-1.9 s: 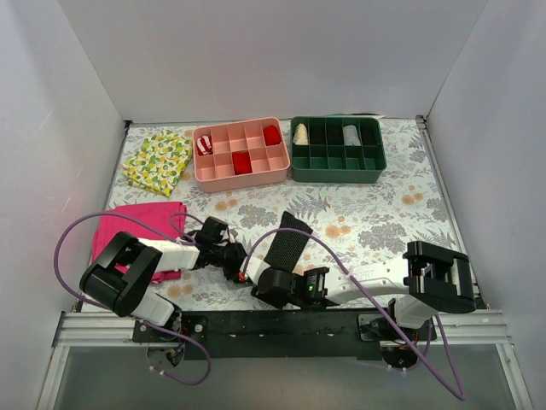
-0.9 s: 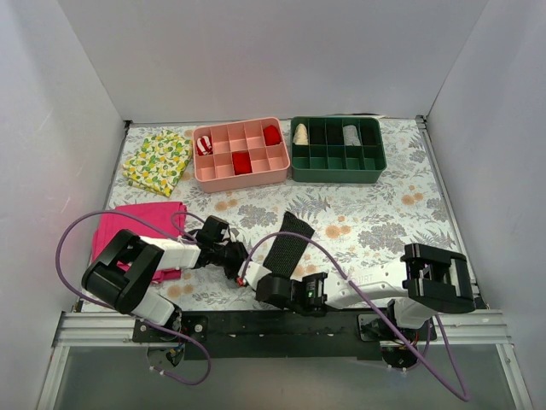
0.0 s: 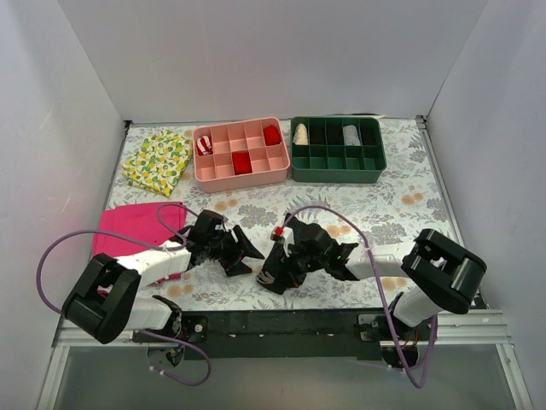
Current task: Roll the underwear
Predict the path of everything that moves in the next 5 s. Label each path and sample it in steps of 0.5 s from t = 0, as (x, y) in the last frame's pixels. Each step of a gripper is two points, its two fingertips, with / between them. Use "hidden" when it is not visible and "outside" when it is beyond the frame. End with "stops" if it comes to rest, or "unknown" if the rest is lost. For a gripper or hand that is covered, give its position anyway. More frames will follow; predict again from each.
black striped underwear: (286, 253) (285, 254) (285, 251) (286, 250) (287, 248) (288, 247) (289, 245) (290, 244) (291, 242) stops
robot's left gripper: (252, 270)/(264, 257) (250, 275)/(263, 265) (252, 273)/(265, 267) (261, 274)/(269, 271) (265, 268)/(271, 266) (267, 266)/(273, 264) (266, 265)/(273, 263) (253, 260)/(268, 256) (260, 266)/(273, 263) (270, 265)/(276, 264) (277, 263)/(279, 263)
robot's right gripper: (273, 284)/(273, 284) (275, 280)/(275, 280) (276, 278)/(276, 278) (278, 277)/(278, 277) (279, 275)/(280, 274) (275, 275)/(281, 270) (280, 272)/(280, 272) (283, 273)/(283, 273) (287, 269)/(287, 269) stops

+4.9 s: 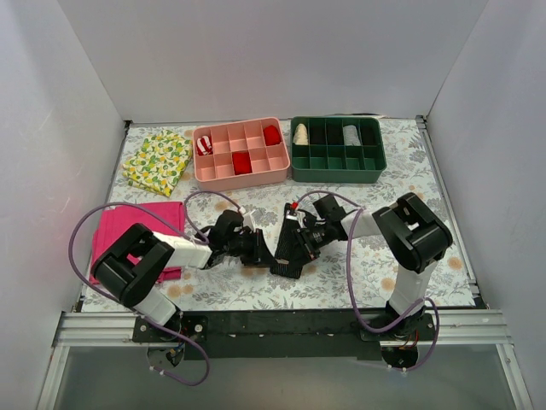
black striped underwear: (292, 241) (295, 239) (297, 238) (298, 237) (299, 237) (297, 239) (287, 250) (283, 254) stops
robot's left gripper: (275, 264)/(277, 263) (279, 262)/(281, 262) (281, 260)/(283, 259) (280, 260)/(282, 259) (281, 260)/(283, 260) (278, 259)/(281, 258) (260, 243)/(272, 240) (252, 251)/(266, 247) (252, 259)/(265, 255) (256, 276)/(272, 269) (261, 273)/(267, 270)
robot's right gripper: (287, 270)/(288, 269) (297, 254)/(307, 247) (294, 272)/(302, 259) (295, 276)/(302, 260) (296, 276)/(302, 262) (295, 269)/(296, 265) (276, 285)/(278, 282) stops

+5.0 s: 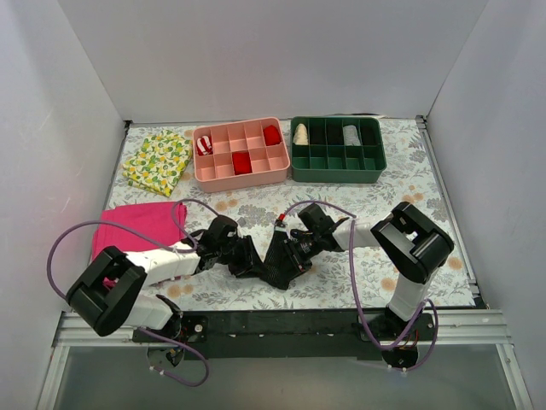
robot's left gripper: (261, 273)/(267, 270) (265, 271)/(270, 268) (267, 268)/(272, 266) (267, 268)/(272, 266) (267, 268)/(273, 266) (267, 268)/(273, 266) (248, 255)/(265, 246) (245, 257)/(261, 249) (255, 266)/(268, 261) (255, 276)/(268, 273) (262, 272)/(270, 270)
robot's right gripper: (278, 283)/(280, 282) (278, 277)/(286, 271) (281, 278)/(293, 263) (276, 279)/(285, 264) (280, 277)/(284, 270) (281, 276)/(282, 274) (272, 283)/(272, 283) (275, 281)/(275, 281) (277, 281)/(277, 281) (278, 280)/(278, 280) (278, 278)/(282, 276)

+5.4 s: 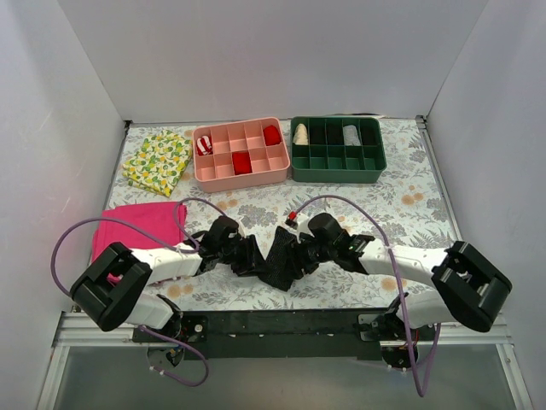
black striped underwear: (282, 259) (283, 257) (284, 257) (283, 258) (281, 264) (279, 266) (281, 258) (281, 254) (281, 250) (283, 248) (285, 245)
robot's left gripper: (263, 272)/(270, 270) (265, 270)/(270, 268) (266, 270)/(270, 268) (263, 269)/(270, 267) (248, 261)/(265, 255) (248, 270)/(265, 263) (253, 272)/(268, 265) (255, 264)/(270, 258) (260, 259)/(268, 256) (265, 255)/(270, 253) (268, 253)/(274, 250)
robot's right gripper: (281, 275)/(290, 268) (278, 283)/(287, 270) (280, 283)/(287, 272) (281, 278)/(281, 278) (278, 284)/(278, 284) (277, 286)/(277, 286) (276, 277)/(276, 277) (275, 268)/(275, 268) (276, 269)/(276, 269) (275, 266)/(289, 256) (278, 270)/(293, 253)

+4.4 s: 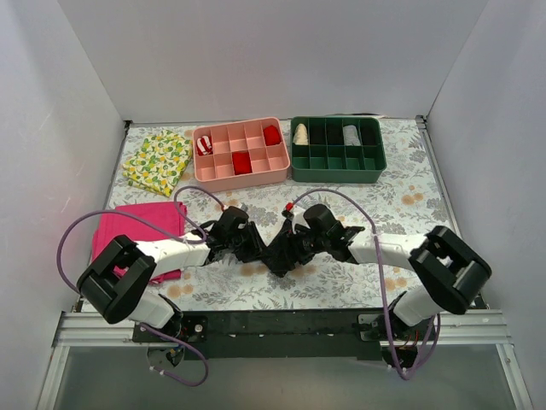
black striped underwear: (282, 249) (285, 246) (287, 243) (287, 244) (278, 248) (258, 260) (255, 258) (256, 254) stops
robot's left gripper: (264, 255)/(270, 253) (268, 253)/(274, 250) (268, 253)/(274, 251) (269, 253)/(275, 251) (256, 256)/(265, 252) (229, 253)/(247, 241) (223, 255)/(242, 241) (224, 263)/(242, 250) (230, 263)/(245, 252) (238, 264)/(250, 254) (237, 261)/(244, 255)
robot's right gripper: (274, 267)/(286, 260) (278, 268)/(294, 251) (275, 274)/(288, 255) (282, 267)/(286, 261) (272, 269)/(275, 265) (256, 277)/(258, 273) (255, 275)/(256, 272) (258, 269)/(259, 268) stops

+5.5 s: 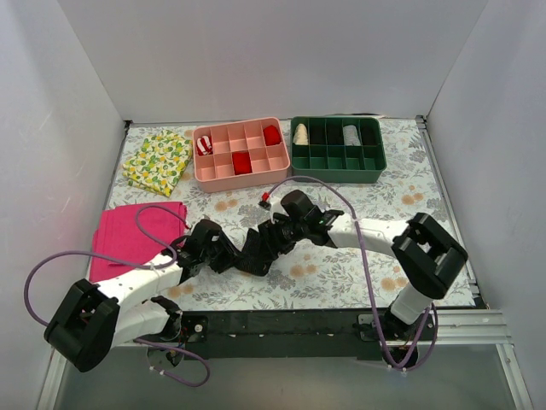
robot's left gripper: (236, 261)/(243, 255) (236, 260)/(244, 254) (237, 260)/(245, 254) (233, 260)/(247, 250) (231, 252)/(248, 240) (234, 261)/(249, 251) stops
robot's right gripper: (256, 260)/(266, 253) (257, 268)/(267, 256) (257, 267)/(260, 262) (259, 268)/(259, 268) (263, 264)/(263, 264) (264, 263)/(264, 263) (264, 263)/(264, 263) (265, 260)/(272, 254) (259, 262)/(265, 253) (256, 266)/(262, 255) (256, 268)/(263, 256)

